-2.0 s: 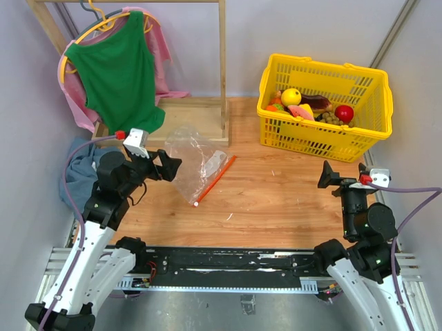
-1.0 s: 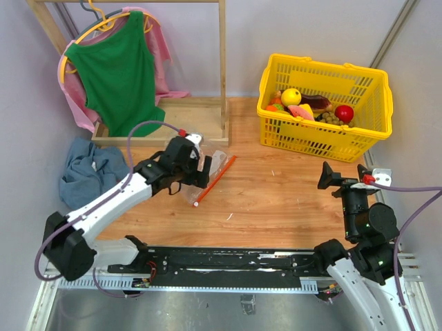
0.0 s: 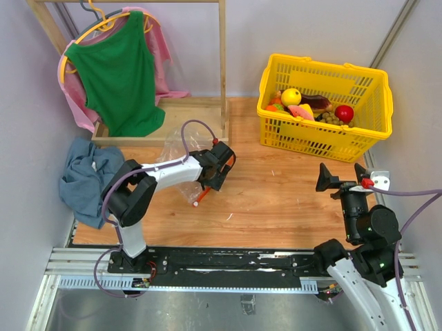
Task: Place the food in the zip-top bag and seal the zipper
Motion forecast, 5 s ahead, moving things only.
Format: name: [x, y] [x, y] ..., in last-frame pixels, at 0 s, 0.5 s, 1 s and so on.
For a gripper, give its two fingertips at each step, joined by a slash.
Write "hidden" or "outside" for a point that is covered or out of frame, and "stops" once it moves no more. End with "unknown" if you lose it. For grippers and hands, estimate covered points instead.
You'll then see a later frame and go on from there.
clear zip-top bag with orange zipper: [193, 164] [196, 165] [198, 166] [199, 166] [199, 166] [198, 166] [197, 165] [196, 164] [194, 163] [189, 160] [182, 158]
robot's left gripper: [196, 177]/[213, 185] [203, 180]/[211, 182] [209, 180]/[209, 180] [207, 170]/[216, 171] [200, 174]/[219, 179] [208, 179]/[216, 181] [208, 180]/[216, 182] [204, 185]/[216, 189] [202, 184]/[214, 189] [198, 178]/[210, 182] [196, 173]/[206, 177]
robot's right gripper: [322, 162]/[354, 162] [321, 163]/[353, 161] [307, 163]/[337, 158] [278, 168]/[302, 160] [269, 178]/[290, 169] [266, 178]/[286, 169] [261, 181]/[280, 172] stops

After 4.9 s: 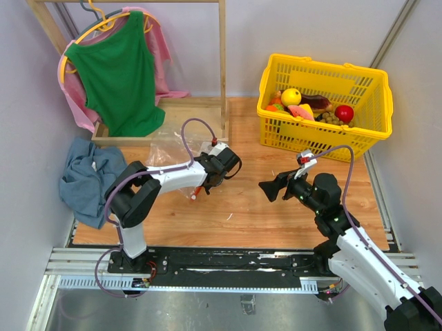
clear zip-top bag with orange zipper: [184, 159] [175, 156] [168, 155] [176, 156] [190, 157] [200, 162] [206, 167] [207, 170] [211, 166] [203, 160] [191, 158]
robot's left gripper: [196, 173]/[206, 177] [194, 170]/[199, 172] [191, 166]/[191, 166] [195, 162]/[195, 162] [206, 159]/[206, 159] [214, 161]/[214, 161] [212, 160]/[214, 160] [206, 163]/[213, 163] [188, 165]/[188, 165] [189, 160]/[189, 160] [184, 154]/[184, 154]
robot's right gripper: [260, 183]/[278, 174] [260, 182]/[278, 173] [260, 182]/[278, 173] [255, 181]/[272, 173] [233, 167]/[251, 160] [221, 158]/[232, 156] [225, 161]/[226, 161] [225, 163]/[225, 163] [237, 159]/[238, 158] [232, 152]/[247, 142] [269, 113]/[292, 102]

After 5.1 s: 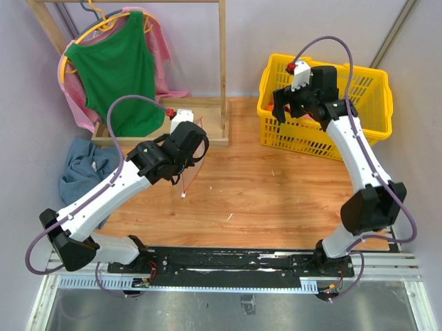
clear zip-top bag with orange zipper: [189, 158] [193, 159] [193, 159] [194, 165] [194, 165] [196, 165] [198, 166] [199, 166] [200, 166] [205, 169] [206, 172]
yellow plastic basket of produce: [323, 108] [320, 111] [307, 126] stops
yellow-green mango: hidden hidden hidden [269, 139] [267, 136] [267, 136] [272, 132] [284, 133] hidden [221, 159] [221, 160]
orange persimmon: [271, 110] [268, 114] [253, 131] [253, 131] [252, 132] [252, 135] [253, 137] [256, 138] stops
robot's left gripper: [183, 154]/[183, 154] [185, 156]/[185, 156] [188, 156]/[188, 156] [193, 158]/[193, 158] [196, 159]/[196, 159] [200, 160]/[200, 160] [202, 159]/[202, 159] [203, 161]/[203, 161] [203, 160]/[203, 160] [205, 161]/[206, 161] [207, 169]/[208, 169]
robot's right gripper: [272, 113]/[294, 103] [265, 134]/[282, 122] [252, 148]/[270, 135] [261, 132]/[284, 126] [252, 137]/[273, 136] [254, 145]/[270, 143] [259, 135]/[276, 131] [273, 130]/[292, 127] [274, 127]/[294, 121] [230, 157]/[240, 138] [208, 170]/[215, 151]

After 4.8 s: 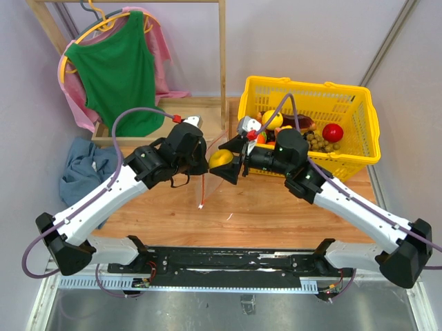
clear zip-top bag with orange zipper: [207, 170] [205, 175] [205, 179] [205, 177] [202, 170] [206, 167] [208, 165] [209, 165] [209, 162] [209, 159] [208, 164]
yellow-green mango: [221, 159] [220, 162] [212, 174] [194, 196] [191, 192] [195, 187] [197, 184] [198, 184] [200, 181] [202, 177] [198, 183]
orange persimmon: [259, 139] [258, 139] [258, 139] [258, 139] [258, 139] [258, 139] [258, 138] [265, 136] [265, 132] [241, 137] [227, 141]
robot's left gripper: [208, 166]/[208, 166] [207, 168]/[208, 168] [210, 172]/[210, 172] [204, 168]/[204, 168] [200, 162]/[200, 162] [204, 158]/[204, 158] [207, 157]/[207, 157] [208, 157]/[208, 157] [207, 156]/[208, 156] stops
robot's right gripper: [210, 169]/[218, 148] [208, 171]/[217, 152] [208, 178]/[215, 153] [217, 172]/[227, 144] [258, 128]/[281, 113] [251, 138]/[267, 133] [246, 148]/[259, 146] [255, 138]/[266, 135] [269, 125]/[282, 122] [240, 139]/[253, 134] [216, 143]/[229, 140]

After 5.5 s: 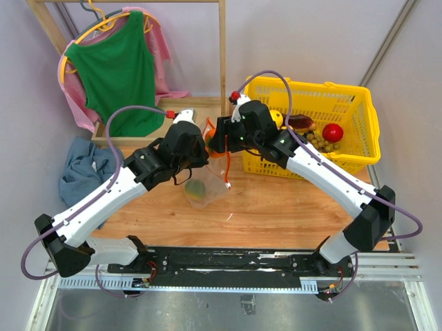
clear zip-top bag with orange zipper: [207, 169] [208, 169] [205, 168] [201, 162] [202, 158] [203, 160] [204, 160] [204, 161] [207, 163] [211, 166] [211, 172]
yellow-green mango: [195, 190] [200, 192] [202, 192] [198, 184] [196, 179] [198, 179] [198, 180] [198, 180] [202, 181] [205, 185] [203, 193]
orange persimmon: [216, 143] [205, 166] [196, 176] [194, 168] [196, 164] [198, 165] [198, 165] [198, 165] [204, 165] [209, 169] [206, 176]
round yellow fruit: [272, 120] [272, 120] [272, 120] [272, 120] [272, 120] [274, 119] [278, 114] [275, 110] [249, 125] [225, 145] [214, 166]
robot's left gripper: [208, 154]/[208, 154] [208, 161]/[208, 161] [201, 159]/[201, 159] [193, 153]/[193, 153] [195, 154]/[195, 154] [197, 155]/[197, 155] [198, 156]/[198, 156] [199, 156]/[200, 156] [201, 156]/[201, 156] [205, 160]/[205, 160] [205, 162]/[205, 162]
robot's right gripper: [210, 144]/[223, 142] [204, 146]/[223, 141] [228, 140]/[248, 131] [275, 119]/[298, 116] [269, 118]/[291, 119] [264, 118]/[283, 119] [266, 113]/[285, 112] [270, 108]/[290, 105] [242, 128]/[260, 114] [212, 159]/[222, 139] [210, 163]/[222, 140]

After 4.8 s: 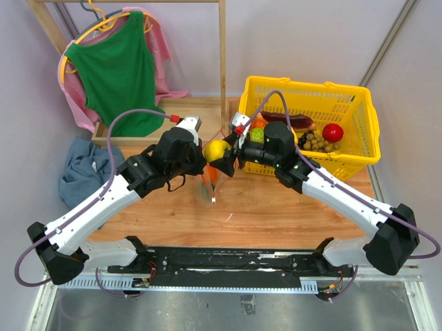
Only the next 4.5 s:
yellow-green mango: [206, 190] [198, 198] stops
orange persimmon: [209, 174] [202, 179] [198, 178] [197, 178] [197, 177] [195, 177] [194, 177] [195, 176] [197, 176] [199, 175]
round yellow fruit: [218, 152] [208, 185] stops
bumpy green custard apple: [257, 137] [257, 137] hidden [257, 137] [257, 137] [257, 136] [258, 136] [263, 127] [266, 116] [240, 131]
robot's right gripper: [210, 163]/[220, 143] [212, 162]/[225, 139] [229, 136]/[250, 117] [263, 131]/[286, 121] [256, 131]/[273, 124] [253, 141]/[266, 133] [252, 144]/[263, 137] [258, 131]/[272, 122] [264, 125]/[280, 118] [237, 138]/[251, 123]

